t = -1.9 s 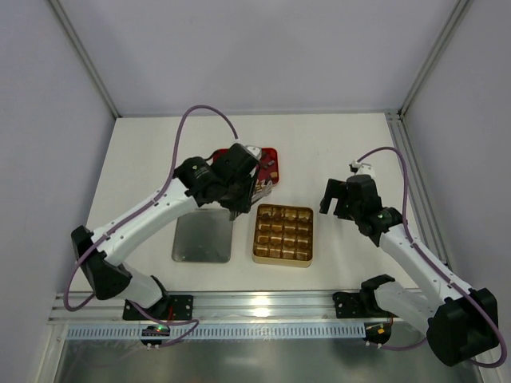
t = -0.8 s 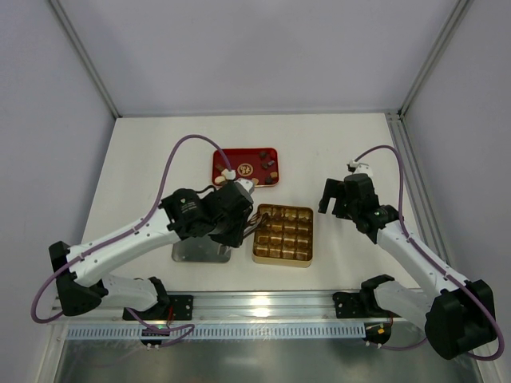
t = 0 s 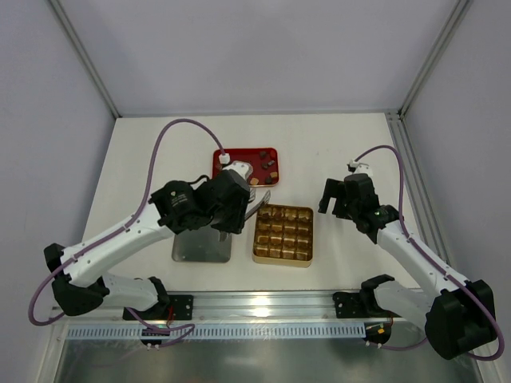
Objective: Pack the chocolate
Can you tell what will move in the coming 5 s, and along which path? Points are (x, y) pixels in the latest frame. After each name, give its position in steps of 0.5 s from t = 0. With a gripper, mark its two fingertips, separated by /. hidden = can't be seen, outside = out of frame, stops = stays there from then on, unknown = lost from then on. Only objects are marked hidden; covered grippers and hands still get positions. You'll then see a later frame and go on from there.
metal tongs: (245, 213) (249, 184) (254, 168) stops
robot's left gripper: (231, 221)/(242, 224) (231, 184)/(242, 186) (247, 178)/(255, 180) stops

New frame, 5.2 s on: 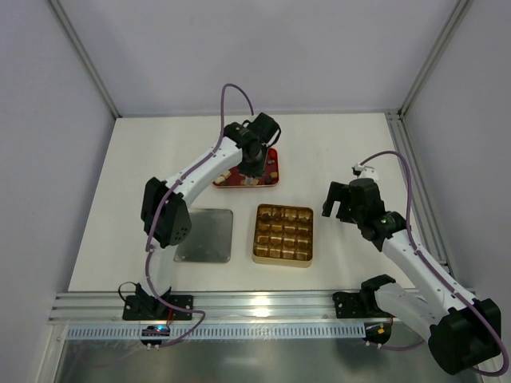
metal tongs: (258, 169) (256, 167) (251, 169) (256, 197) (261, 222) (262, 230) (261, 231) (263, 220) (254, 178) (258, 174) (261, 177)
dark chocolate piece: hidden hidden hidden (275, 197) (279, 209) (280, 219) (275, 225) stops
robot's left gripper: (250, 176)/(256, 178) (248, 174)/(254, 176) (243, 178)/(249, 180) (248, 204)/(254, 206) (252, 231)/(259, 234) (252, 238)/(259, 241) (249, 239)/(258, 243) (250, 228)/(260, 232) (241, 184)/(251, 187) (247, 184)/(256, 187) (251, 186)/(260, 189)

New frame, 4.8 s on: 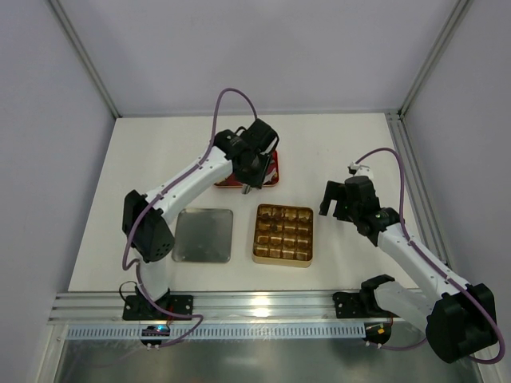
metal tongs: (260, 176) (262, 177) (264, 175) (263, 176) (263, 176) (262, 171) (261, 169) (259, 167) (269, 191) (272, 222) (273, 229)
caramel-coloured chocolate piece: (274, 175) hidden hidden hidden (271, 170) (271, 164) (270, 161) (270, 158) (285, 181) (291, 209) (291, 216)
robot's left gripper: (250, 185)/(259, 187) (252, 184)/(261, 187) (256, 181)/(264, 184) (254, 182)/(262, 184) (254, 181)/(261, 184) (254, 177)/(260, 179) (254, 176)/(259, 178) (252, 173)/(258, 174) (261, 196)/(267, 198) (262, 232)/(268, 235) (264, 236)/(270, 240)

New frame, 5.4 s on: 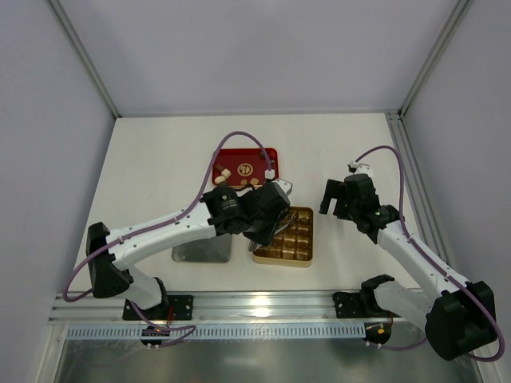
metal tongs: (274, 229) (269, 213) (251, 196) (211, 178) (172, 160) stops
silver tin lid: (203, 235) (203, 235) (203, 235) (203, 235) (203, 235) (203, 235) (203, 235) (203, 235) (205, 230) (206, 226) (207, 225)
robot's left gripper: (264, 237)/(271, 240) (264, 237)/(271, 240) (217, 164)/(228, 163) (177, 157)/(184, 154) (170, 171)/(179, 166) (166, 175)/(186, 167) (161, 197)/(178, 188) (171, 227)/(181, 223) (177, 225)/(179, 224) (177, 222)/(177, 222) (174, 220)/(176, 219)
robot's right gripper: (323, 204)/(350, 209) (322, 204)/(350, 209) (320, 205)/(346, 209) (314, 204)/(340, 208) (314, 204)/(339, 208) (313, 204)/(339, 208) (305, 207)/(330, 209) (282, 211)/(307, 209) (264, 207)/(289, 203) (245, 201)/(270, 195) (228, 197)/(251, 190)

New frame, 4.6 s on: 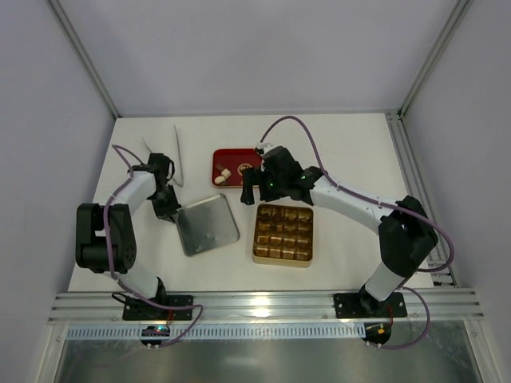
robot's left gripper: (176, 222)/(176, 222) (174, 220)/(178, 218) (180, 224)/(183, 222) (175, 219)/(182, 216) (175, 225)/(180, 223) (180, 223)/(180, 223) (177, 217)/(177, 217) (178, 214)/(178, 214) (179, 212)/(179, 212) stops
robot's right gripper: (242, 200)/(266, 195) (227, 197)/(250, 191) (227, 202)/(249, 195) (226, 201)/(248, 194) (225, 203)/(247, 196) (224, 206)/(245, 200) (223, 210)/(244, 204) (221, 213)/(242, 207) (219, 210)/(238, 206) (216, 208)/(235, 206) (215, 207)/(233, 206)

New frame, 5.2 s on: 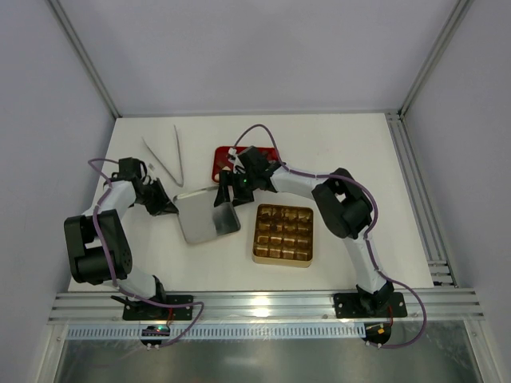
silver tin lid: (207, 215) (204, 218) (206, 216) (207, 214) (208, 212) (209, 206) (211, 199) (220, 188) (260, 166) (267, 163) (267, 162)
robot's left gripper: (177, 210)/(177, 210) (176, 214)/(176, 214) (177, 212)/(177, 212) (177, 210)/(177, 210) (178, 210)/(178, 210) (180, 207)/(180, 207) (181, 199)/(182, 199) (173, 187)/(182, 181) (224, 161)/(243, 169) (261, 183)/(275, 205) (269, 179)/(280, 201)
robot's right gripper: (215, 207)/(231, 207) (217, 209)/(230, 210) (217, 208)/(231, 209) (217, 207)/(232, 208) (221, 210)/(230, 212) (220, 205)/(224, 206) (221, 200)/(222, 201) (230, 187)/(231, 188) (272, 168)/(273, 170) (280, 165)/(281, 166) (280, 162)/(281, 164)

